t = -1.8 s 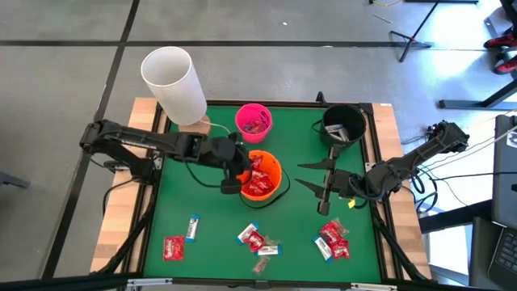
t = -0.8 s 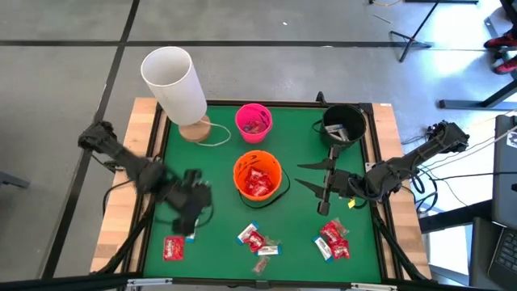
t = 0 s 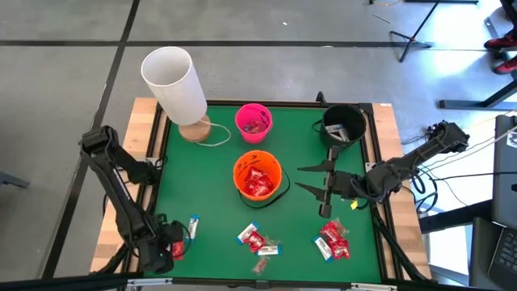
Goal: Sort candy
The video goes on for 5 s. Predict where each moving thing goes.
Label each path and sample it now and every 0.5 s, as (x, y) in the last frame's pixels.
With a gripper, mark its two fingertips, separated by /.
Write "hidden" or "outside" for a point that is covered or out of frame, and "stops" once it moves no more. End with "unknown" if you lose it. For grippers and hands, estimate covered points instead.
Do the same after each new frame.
red candy packet: (174, 248) (174, 248) (177, 242) (181, 235) (193, 223) (234, 189) (252, 165) (254, 166) stops
robot's left gripper: (169, 242)/(170, 256) (171, 239)/(172, 253) (172, 243)/(172, 254) (172, 244)/(172, 245) (191, 222)/(191, 223) (242, 191)/(242, 192) (256, 164)/(256, 165) (252, 158)/(252, 170) (220, 182)/(219, 196) (190, 219)/(196, 229) (187, 218)/(196, 225)

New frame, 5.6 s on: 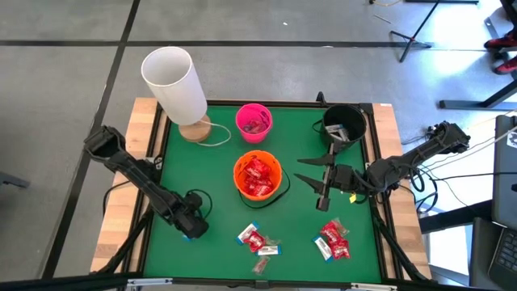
white and blue candy bar: (191, 227) (188, 226) hidden hidden hidden hidden hidden (204, 213) (202, 213) (203, 213) (207, 214)
robot's left gripper: (187, 218)/(194, 224) (197, 219)/(199, 221) (205, 211)/(205, 211) (201, 213)/(204, 222) (196, 209)/(203, 219) (200, 210)/(202, 212) (207, 208)/(207, 208) (208, 204)/(208, 204) (205, 201)/(210, 208) (206, 202)/(210, 208) (209, 204)/(209, 204)

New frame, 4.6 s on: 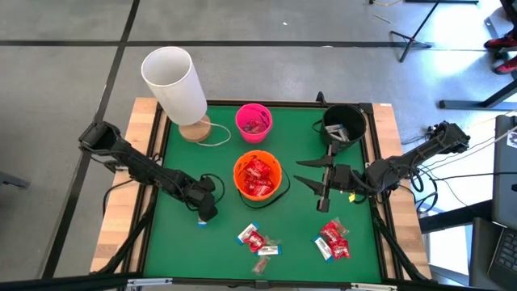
white and blue candy bar: (203, 213) (208, 214) (218, 211) (218, 210) (219, 209) hidden hidden hidden hidden (208, 205) (209, 203)
robot's left gripper: (206, 202)/(210, 207) (210, 204)/(210, 204) (212, 196)/(212, 196) (214, 207)/(215, 211) (218, 201)/(224, 213) (213, 204)/(218, 212) (212, 208)/(213, 211) (211, 205)/(211, 205) (202, 201)/(203, 203) (195, 199)/(196, 210) (198, 199)/(199, 210)

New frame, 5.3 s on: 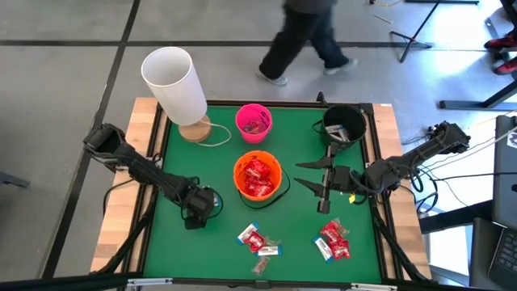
white and blue candy bar: (210, 202) (213, 201) (218, 200) hidden hidden (192, 226) hidden hidden (199, 223) (211, 206) (228, 185)
robot's left gripper: (199, 202)/(199, 209) (205, 204)/(205, 204) (209, 201)/(209, 201) (211, 199)/(211, 199) (196, 208)/(196, 211) (192, 223)/(190, 235) (193, 228)/(187, 240) (193, 227)/(189, 235) (195, 224)/(194, 224) (218, 203)/(217, 204) (237, 181)/(237, 182)
robot's right gripper: (294, 178)/(296, 165) (294, 178)/(296, 166) (294, 178)/(296, 166) (270, 206)/(271, 195) (259, 206)/(260, 195) (259, 206)/(260, 196) (259, 206)/(260, 195) (259, 206)/(260, 195) (259, 205)/(260, 194) (255, 202)/(256, 190) (246, 192)/(246, 179)

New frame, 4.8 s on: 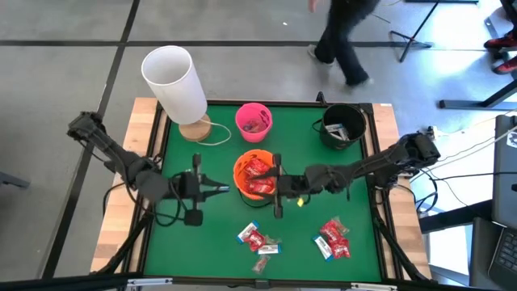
orange pumpkin bucket: (257, 175) (257, 175) (257, 175) (257, 175) (257, 175) (257, 175) (257, 175) (257, 175) (257, 175) (254, 177) (245, 188)
red candy packet: (256, 168) (256, 168) (256, 168) (256, 168) (256, 168) (256, 168) (256, 168) (256, 168) (256, 168) (255, 171) (254, 183)
red candy packet: (257, 175) (257, 175) (257, 175) (257, 175) (257, 175) (257, 175) (257, 175) (257, 175) (257, 175) (256, 179) (252, 191)
white and blue candy bar: (220, 189) (241, 178) (249, 180) (250, 182) (248, 184) (248, 183) (248, 183) (248, 183) (248, 183) (248, 184) (245, 188)
robot's left gripper: (228, 187)/(228, 189) (251, 177)/(251, 178) (258, 181)/(257, 182) (258, 179)/(257, 183) (227, 159)/(227, 171) (227, 169)/(227, 179) (236, 150)/(237, 159) (240, 148)/(239, 157) (236, 157)/(237, 164) (238, 162)/(240, 168) (243, 166)/(243, 166)
robot's right gripper: (248, 193)/(248, 181) (241, 192)/(242, 172) (240, 185)/(241, 174) (241, 182)/(241, 179) (249, 168)/(249, 168) (258, 161)/(258, 160) (265, 158)/(265, 156) (258, 170)/(256, 161) (263, 156)/(263, 146) (265, 152)/(265, 142) (264, 151)/(264, 141)

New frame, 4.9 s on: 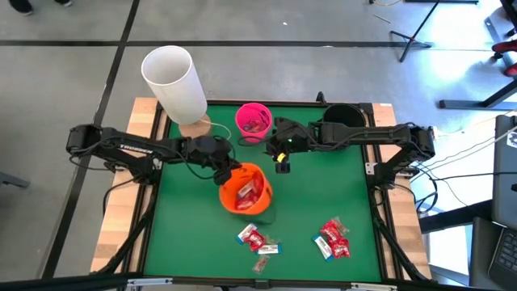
orange pumpkin bucket: (245, 188) (246, 187) (246, 176) (246, 165) (245, 149) (246, 143) (246, 143) (245, 141) (244, 141) (242, 150) (242, 161)
red candy packet: (254, 184) (252, 179) (250, 168) (250, 160) (249, 151) (249, 148) (248, 147) (247, 144) (245, 147) (243, 158) (242, 167)
red candy packet: (252, 192) (252, 187) (250, 175) (249, 166) (247, 156) (246, 153) (245, 152) (243, 149) (242, 151) (240, 162) (238, 172)
white and blue candy bar: (246, 188) (245, 185) (244, 171) (242, 158) (239, 145) (237, 140) (238, 140) (237, 139) (236, 143) (235, 156) (235, 166)
robot's left gripper: (241, 166)/(241, 166) (243, 163)/(243, 163) (238, 153)/(238, 153) (236, 146)/(236, 146) (234, 137)/(234, 137) (232, 132)/(232, 132) (231, 127)/(231, 127) (232, 127)/(232, 127) (234, 137)/(234, 137) (238, 152)/(238, 152) (241, 164)/(241, 164)
robot's right gripper: (264, 151)/(264, 142) (263, 147)/(264, 138) (254, 160)/(254, 149) (254, 158)/(255, 148) (256, 148)/(258, 138) (254, 137)/(257, 125) (250, 150)/(251, 138) (240, 160)/(242, 150) (248, 145)/(251, 136) (251, 154)/(254, 145) (249, 173)/(252, 164)

